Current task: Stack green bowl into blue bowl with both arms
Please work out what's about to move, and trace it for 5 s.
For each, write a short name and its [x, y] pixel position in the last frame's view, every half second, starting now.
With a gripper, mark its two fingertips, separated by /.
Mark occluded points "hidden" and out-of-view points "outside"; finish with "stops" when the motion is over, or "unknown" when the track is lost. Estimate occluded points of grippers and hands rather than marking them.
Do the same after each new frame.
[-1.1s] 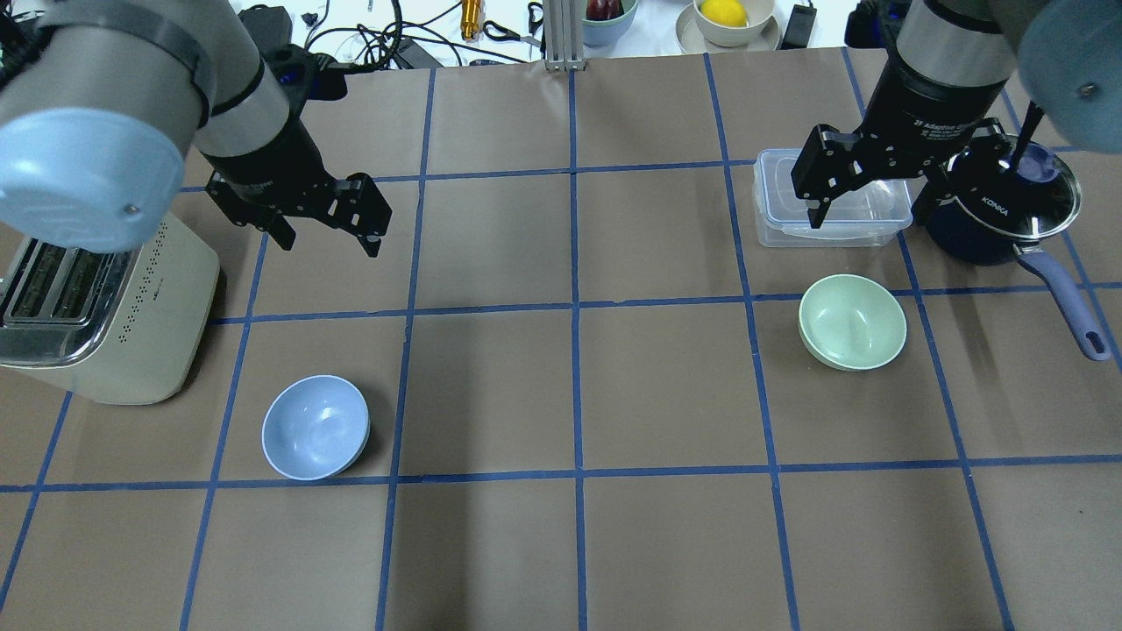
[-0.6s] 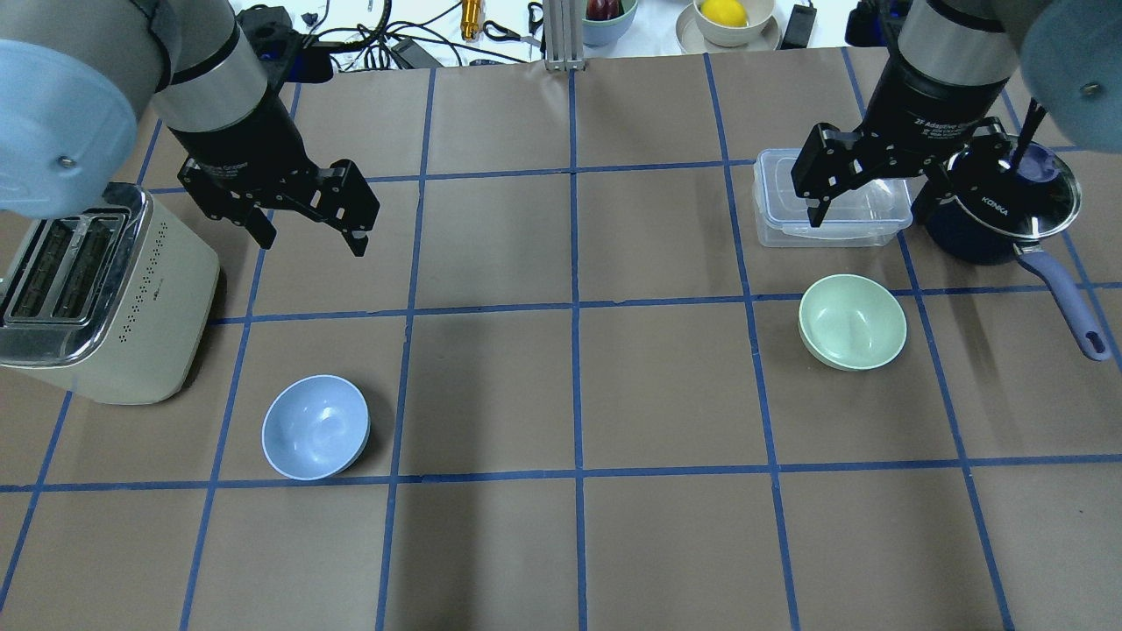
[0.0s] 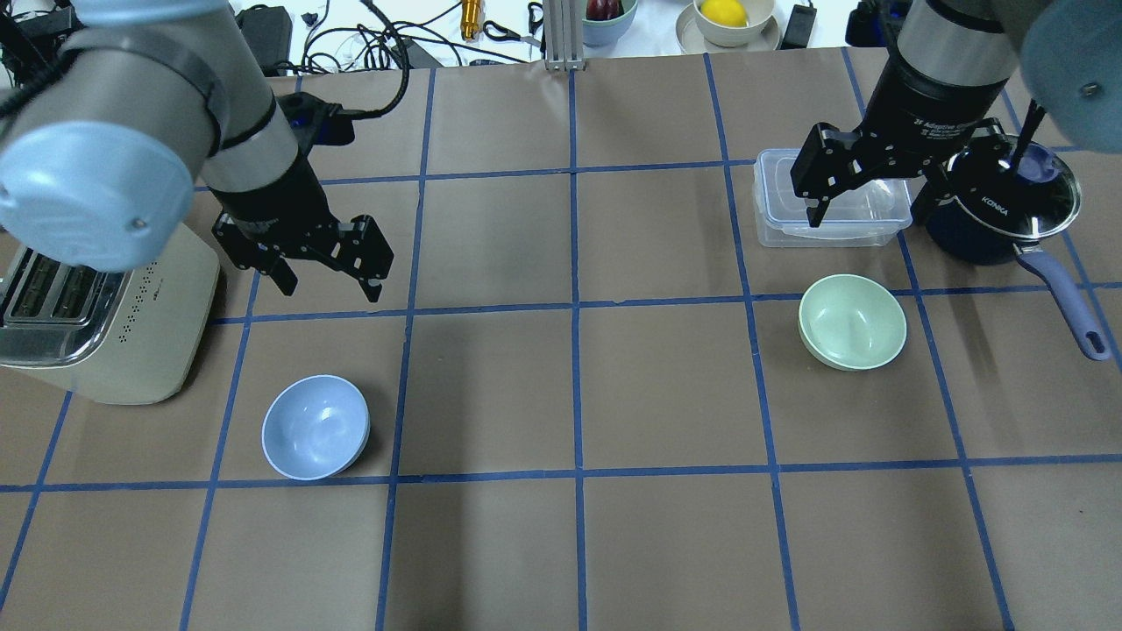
blue bowl: [316, 428] [316, 428] [316, 428] [346, 401] [418, 338] [489, 275] [517, 267] [537, 269] [558, 270] stops
green bowl: [852, 323] [852, 323] [852, 323] [850, 323] [846, 323] [842, 323] [845, 300] [849, 275] [854, 249] [687, 199] [585, 217]
robot's left gripper: [307, 321]/[380, 326] [324, 398]/[390, 398] [338, 428]/[395, 426] [366, 407]/[372, 407] [427, 304]/[430, 304] [543, 249]/[547, 248] [583, 265]/[587, 264] [598, 257]/[613, 253] [480, 224]/[542, 215] [311, 200]/[387, 200] [267, 217]/[348, 219]
robot's right gripper: [814, 222]/[909, 222] [865, 223]/[955, 232] [885, 250]/[959, 259] [858, 302]/[924, 307] [848, 324]/[911, 325] [860, 332]/[885, 332] [878, 327]/[882, 327] [894, 291]/[898, 291] [857, 240]/[860, 240] [701, 214]/[704, 215] [610, 237]/[613, 238]

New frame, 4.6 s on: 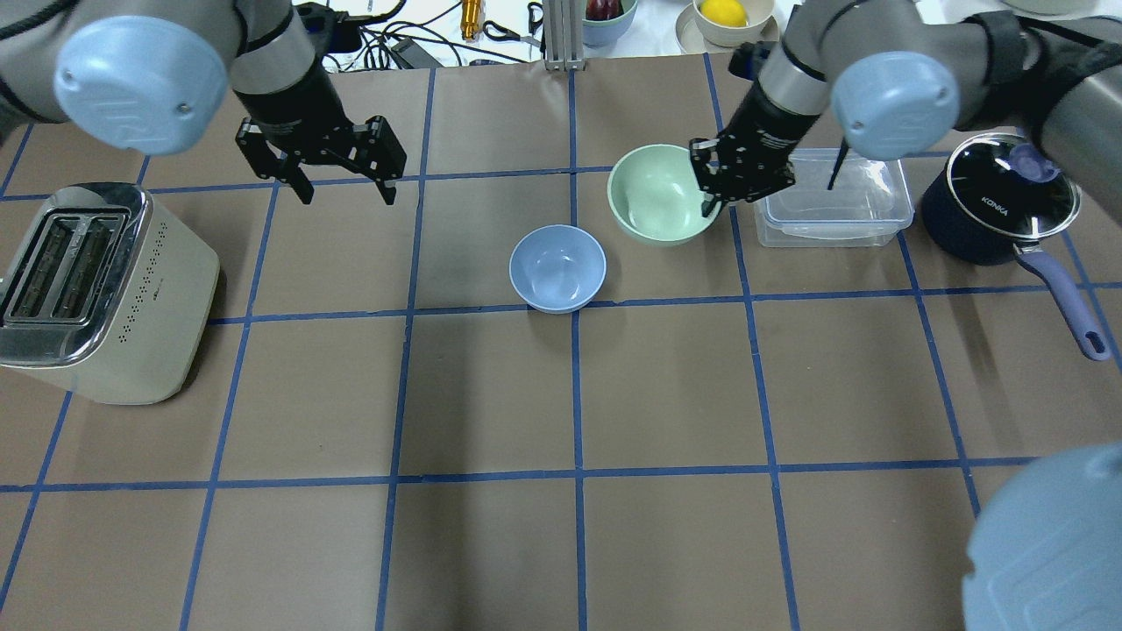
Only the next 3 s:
green bowl: [663, 195] [572, 221] [549, 244] [552, 257] stops
robot's left gripper: [297, 202]/[375, 202] [265, 211]/[347, 213] [268, 202]/[351, 198] stops
robot's right gripper: [679, 214]/[683, 215] [607, 240]/[610, 241] [593, 258]/[596, 258] [586, 252]/[602, 255] [613, 198]/[676, 212] [764, 164]/[846, 176] [790, 185]/[882, 189]

